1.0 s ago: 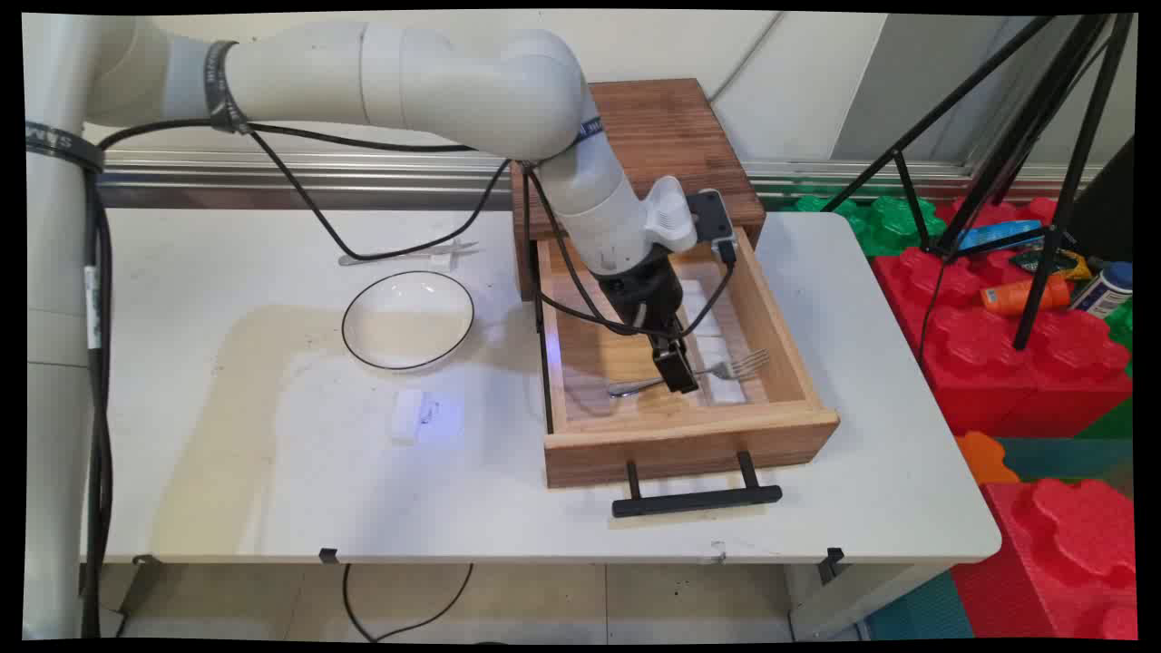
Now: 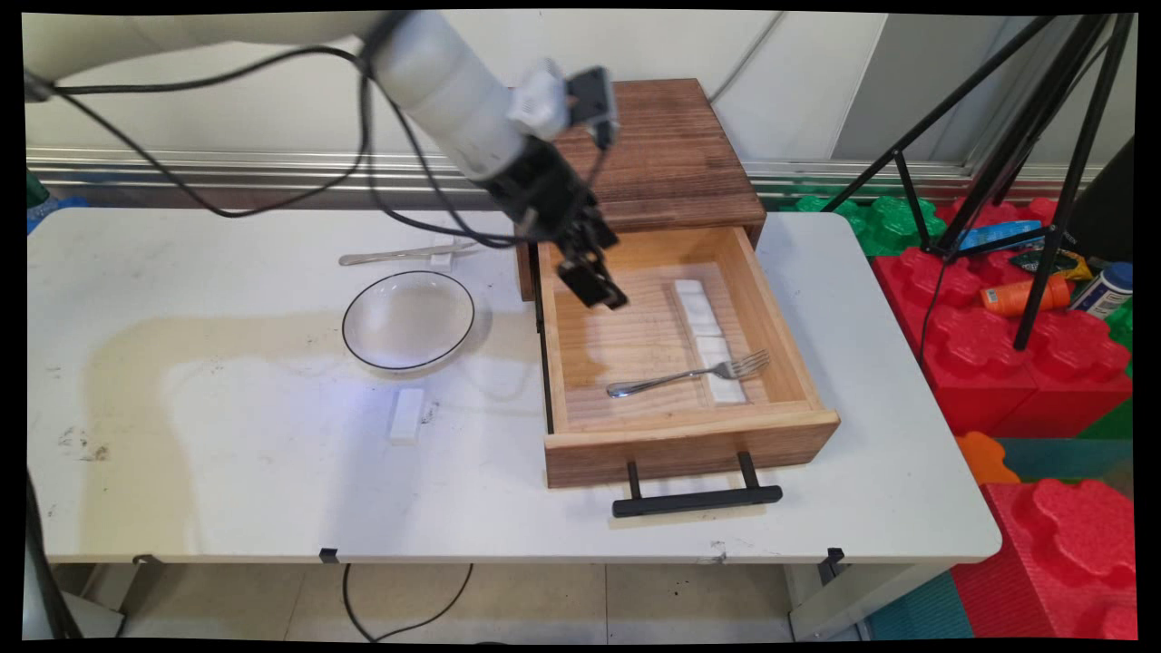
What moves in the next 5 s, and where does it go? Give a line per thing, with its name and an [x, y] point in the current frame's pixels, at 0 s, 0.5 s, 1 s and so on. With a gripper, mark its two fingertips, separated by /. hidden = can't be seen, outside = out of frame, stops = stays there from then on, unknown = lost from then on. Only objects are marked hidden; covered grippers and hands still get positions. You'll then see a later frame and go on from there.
silver table knife: [408, 252] [408, 252] [408, 252] [408, 252] [408, 252] [408, 252] [408, 252] [408, 252] [408, 252] [408, 251] [398, 230]
black robot gripper: [619, 303]/[611, 241] [515, 260]/[516, 200] [450, 234]/[443, 176] [417, 219]/[409, 165] [399, 218]/[394, 169] [397, 230]/[394, 182] [401, 249]/[399, 203] [408, 259]/[406, 217] [412, 259]/[410, 233] [415, 258]/[413, 247] [410, 236]/[407, 226]

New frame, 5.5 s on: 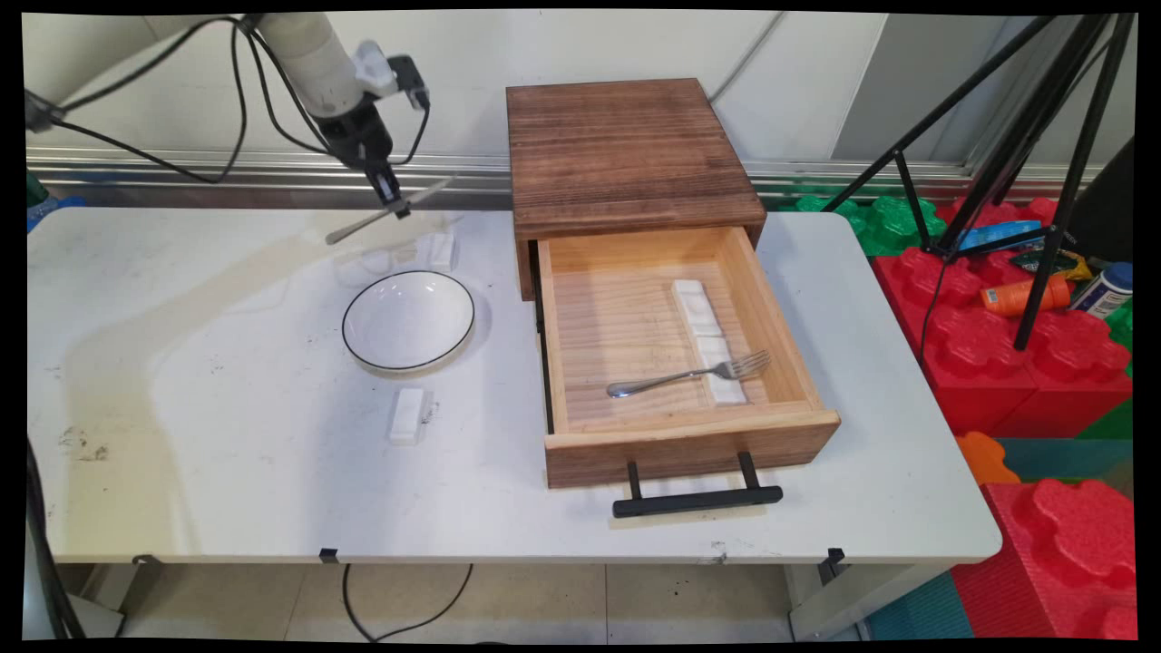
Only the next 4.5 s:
silver table knife: [388, 210] [398, 163] [432, 131] [489, 126] [556, 135] [618, 178] [652, 218] [663, 252] [664, 281] [665, 298]
black robot gripper: [404, 216]/[401, 207] [412, 167]/[410, 159] [444, 136]/[443, 129] [500, 136]/[500, 128] [567, 148]/[565, 139] [630, 190]/[627, 179] [664, 229]/[660, 218] [673, 263]/[669, 252] [675, 289]/[671, 280] [675, 305]/[671, 296]

